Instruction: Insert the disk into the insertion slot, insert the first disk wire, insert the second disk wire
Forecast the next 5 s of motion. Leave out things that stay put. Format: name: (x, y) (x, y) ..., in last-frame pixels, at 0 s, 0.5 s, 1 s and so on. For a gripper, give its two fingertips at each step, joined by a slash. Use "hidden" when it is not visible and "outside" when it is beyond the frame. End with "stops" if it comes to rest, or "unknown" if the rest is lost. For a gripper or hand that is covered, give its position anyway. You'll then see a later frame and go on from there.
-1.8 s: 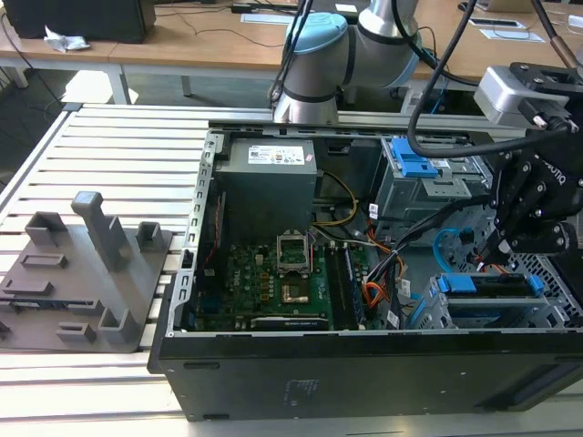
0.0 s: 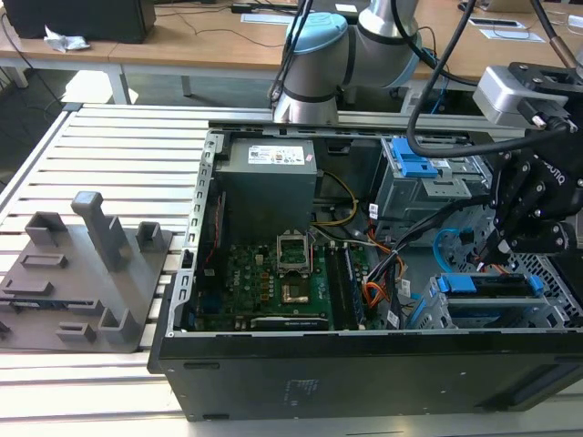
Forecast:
gripper: (491, 257)/(491, 257) (487, 249)/(495, 265) (480, 236)/(490, 256) (476, 227)/(485, 246) (477, 218)/(486, 236) (476, 214)/(484, 232) (472, 214)/(481, 231) (467, 215)/(477, 232) (464, 218)/(475, 236) (463, 222)/(477, 239) (460, 227)/(475, 244)

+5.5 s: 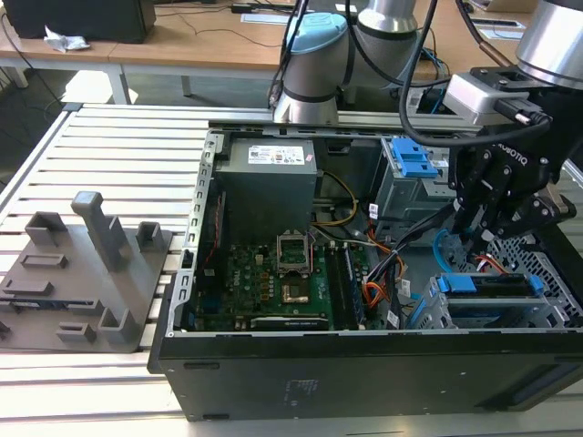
gripper: (459, 232)/(474, 248) (459, 232)/(474, 248) (464, 238)/(468, 242) (464, 238)/(468, 242) (470, 250)/(474, 255) (465, 241)/(469, 246) (462, 236)/(465, 241) stops

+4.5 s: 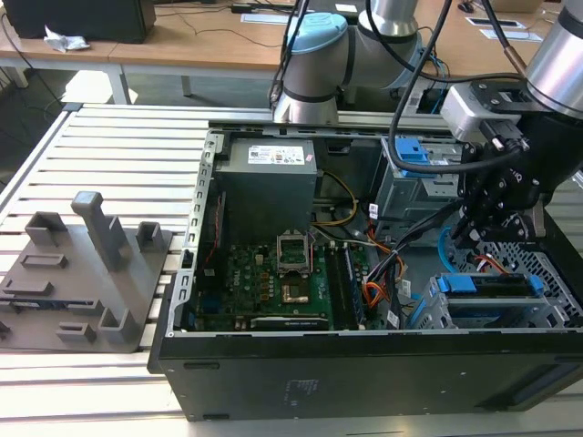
blue SATA cable: (448, 246) (448, 246) (449, 247) (449, 249) (451, 250) (453, 252) (456, 253) (459, 255) (462, 256) stops
gripper: (461, 238)/(464, 243) (462, 239)/(464, 243) (462, 240)/(465, 245) (461, 242)/(464, 247) (462, 245)/(465, 249) (467, 253)/(470, 258) (474, 260)/(477, 265) (480, 262)/(483, 267) (484, 267)/(487, 273) (488, 264)/(491, 270) (490, 264)/(492, 270)

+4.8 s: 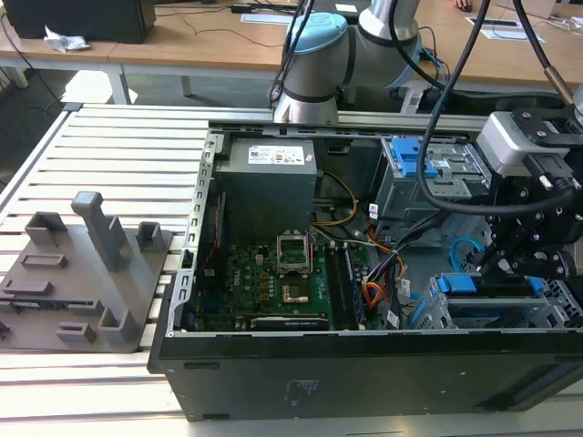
gripper: (488, 264)/(491, 270) (492, 265)/(495, 270) (492, 268)/(495, 273) (492, 269)/(495, 274) (491, 271)/(494, 276) (491, 273)/(494, 278) (491, 274)/(493, 279) (490, 270)/(495, 282) (500, 257)/(506, 268) (509, 254)/(509, 255) (509, 254)/(510, 254)

